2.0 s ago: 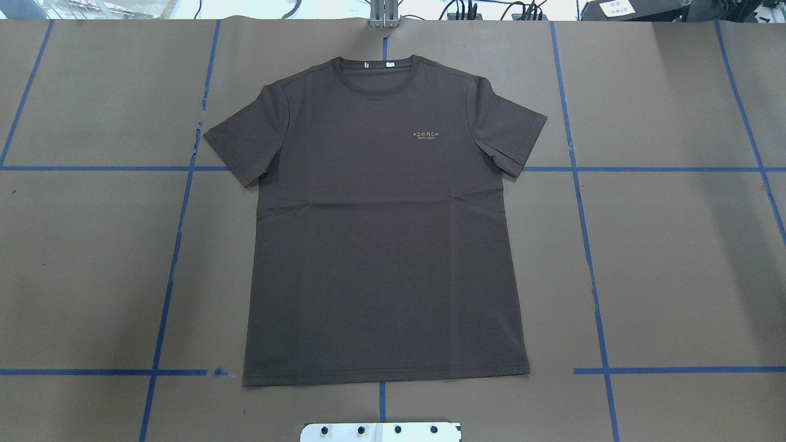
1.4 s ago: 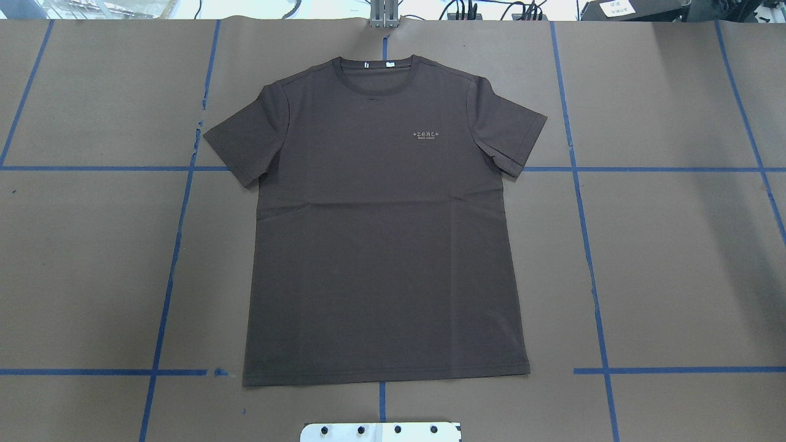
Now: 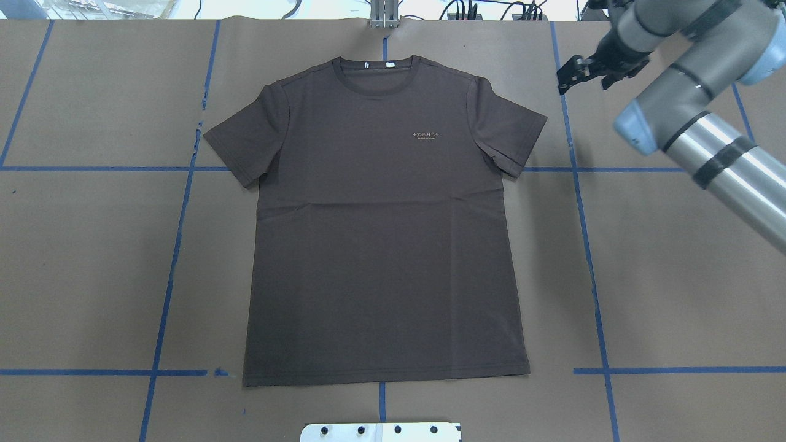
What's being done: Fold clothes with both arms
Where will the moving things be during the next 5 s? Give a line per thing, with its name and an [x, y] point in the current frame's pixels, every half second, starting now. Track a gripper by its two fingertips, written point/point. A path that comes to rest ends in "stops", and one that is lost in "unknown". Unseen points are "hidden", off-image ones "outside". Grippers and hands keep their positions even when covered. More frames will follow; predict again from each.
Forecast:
robot's left gripper: outside outside outside outside outside outside outside outside outside outside outside/[37, 75]
robot's right gripper: [563, 93]/[603, 88] [528, 110]/[566, 106] [526, 122]/[564, 118] [525, 129]/[559, 125] [526, 128]/[554, 125] [528, 124]/[535, 124] [510, 107]/[511, 107] [462, 91]/[462, 91] [430, 107]/[433, 107] [408, 107]/[438, 105] [391, 109]/[434, 113]

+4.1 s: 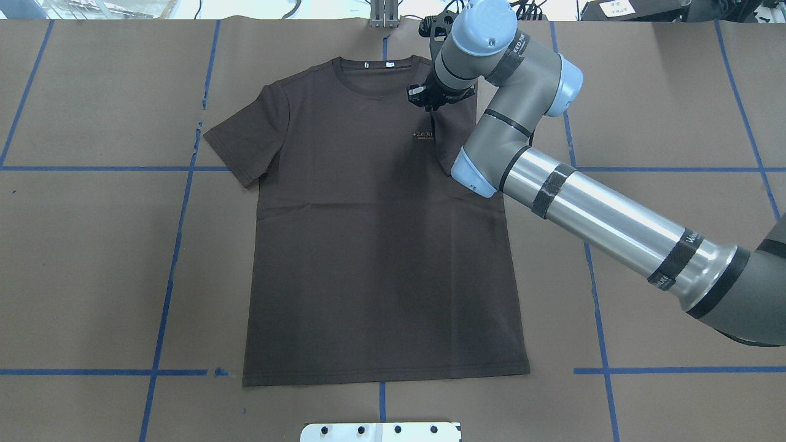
robot's left gripper: outside outside [21, 72]/[65, 80] [135, 101]/[177, 100] [175, 116]/[216, 113] [190, 127]/[229, 122] [193, 131]/[232, 127] [198, 134]/[234, 131] [205, 134]/[230, 132] [223, 131]/[224, 130] [255, 117]/[256, 117]
robot's right gripper: [427, 108]/[433, 107] [402, 107]/[435, 106] [396, 110]/[439, 115] [447, 129]/[495, 134] [464, 137]/[512, 140] [465, 137]/[512, 140] [465, 137]/[512, 141] [465, 137]/[512, 141] [465, 137]/[513, 140] [467, 139]/[515, 142] [473, 143]/[520, 146]

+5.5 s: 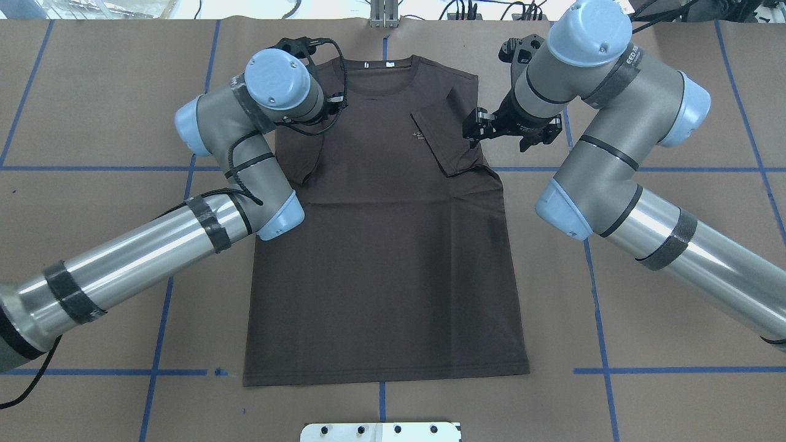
robot's left gripper: [325, 117]/[326, 116] [337, 120]/[338, 120] [321, 134]/[357, 122] [257, 166]/[301, 157] [217, 187]/[265, 179] [215, 189]/[264, 181] [216, 189]/[264, 181] [217, 189]/[265, 181] [218, 190]/[267, 182] [218, 199]/[266, 191] [214, 295]/[261, 275]
robot's right gripper: [473, 145]/[519, 148] [474, 145]/[519, 148] [475, 157]/[521, 162] [481, 250]/[529, 259] [492, 338]/[539, 348] [499, 357]/[546, 366] [499, 362]/[543, 370] [506, 364]/[538, 370] [520, 366]/[524, 367] [521, 363]/[523, 363] [514, 356]/[516, 356]

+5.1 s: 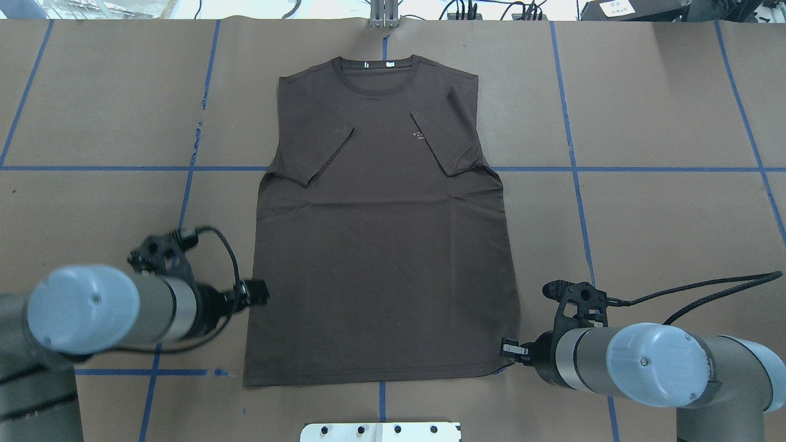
dark brown T-shirt: [383, 230] [383, 230] [383, 230] [381, 230] [380, 234] [383, 239] [391, 256] [398, 274] [398, 264] [394, 239] [390, 213]
robot's left gripper: [217, 316]/[264, 295] [230, 385]/[275, 360] [230, 389]/[273, 365] [243, 382]/[263, 371] [254, 376]/[255, 376] [264, 378]/[265, 377] [274, 401]/[275, 400] [273, 434]/[275, 433] [274, 333]/[276, 332] [273, 219]/[274, 219] [257, 169]/[258, 169]
robot's right gripper: [513, 355]/[515, 355] [511, 352]/[513, 352] [512, 350]/[514, 350] [514, 348]/[515, 348] [515, 348]/[517, 349] [532, 360]/[534, 360] [556, 411]/[557, 412] [565, 390]/[567, 391] [537, 280]/[538, 280] [511, 190]/[512, 190] [508, 143]/[509, 143]

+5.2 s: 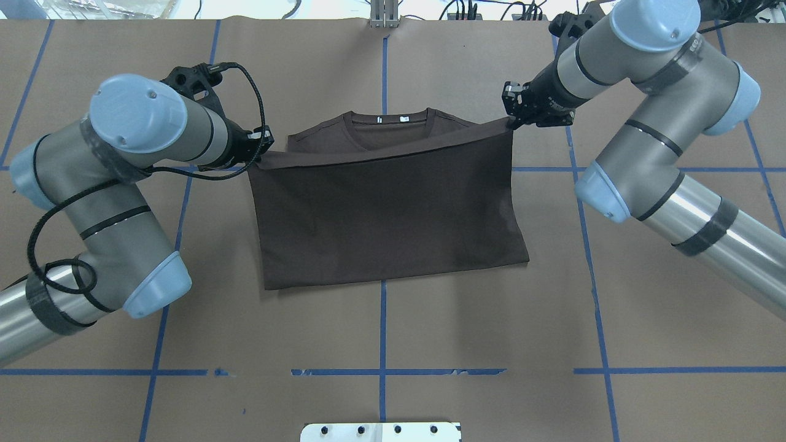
dark brown T-shirt: [388, 201] [388, 189] [390, 188] [391, 189] [391, 192] [391, 192] [398, 201] [420, 228] [441, 255] [452, 280] [459, 302]
robot's left gripper: [257, 157]/[258, 157] [258, 138]/[259, 137] [271, 124]/[272, 123] [264, 127]/[282, 119] [255, 124]/[296, 106] [262, 119]/[304, 99] [262, 118]/[304, 98] [263, 117]/[305, 98] [264, 117]/[306, 98] [271, 121]/[314, 101] [289, 202]/[329, 179]
robot's right gripper: [511, 125]/[512, 126] [515, 105]/[516, 106] [507, 101]/[508, 102] [500, 99]/[509, 103] [490, 103]/[528, 118] [507, 189]/[549, 200] [502, 231]/[541, 239] [514, 244]/[521, 246] [544, 331]/[545, 331] [551, 439]/[561, 437] [517, 371]/[561, 370]

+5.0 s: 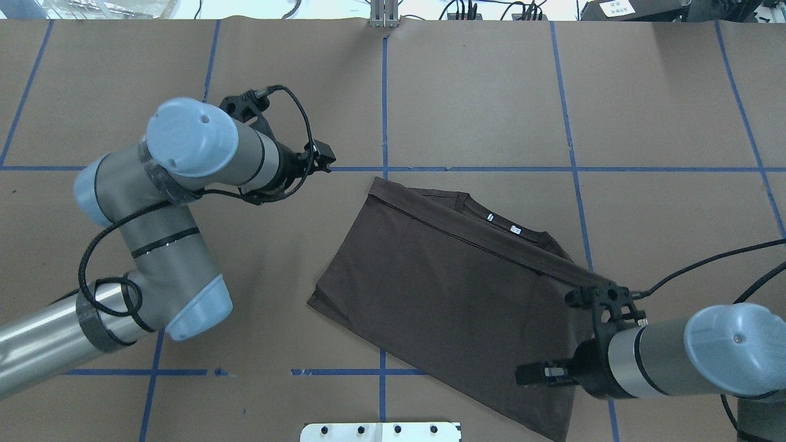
dark brown T-shirt: [459, 302] [459, 302] [459, 302] [460, 302] [460, 302] [451, 292] [419, 267] [405, 246] [391, 225] [384, 215] [384, 215]
robot's left gripper: [287, 190]/[328, 168] [304, 282]/[339, 257] [313, 306]/[347, 283] [317, 307]/[346, 287] [329, 293]/[332, 291] [320, 262]/[320, 262] [302, 190]/[302, 190] [316, 114]/[317, 113] [300, 99]/[322, 92] [270, 95]/[310, 81] [250, 101]/[295, 87]
robot's right gripper: [520, 383]/[560, 381] [512, 283]/[559, 290] [511, 262]/[557, 271] [509, 257]/[555, 266] [510, 257]/[557, 266] [513, 256]/[559, 266] [513, 250]/[559, 259] [500, 240]/[546, 250] [493, 239]/[538, 248] [467, 236]/[515, 241] [438, 268]/[485, 259]

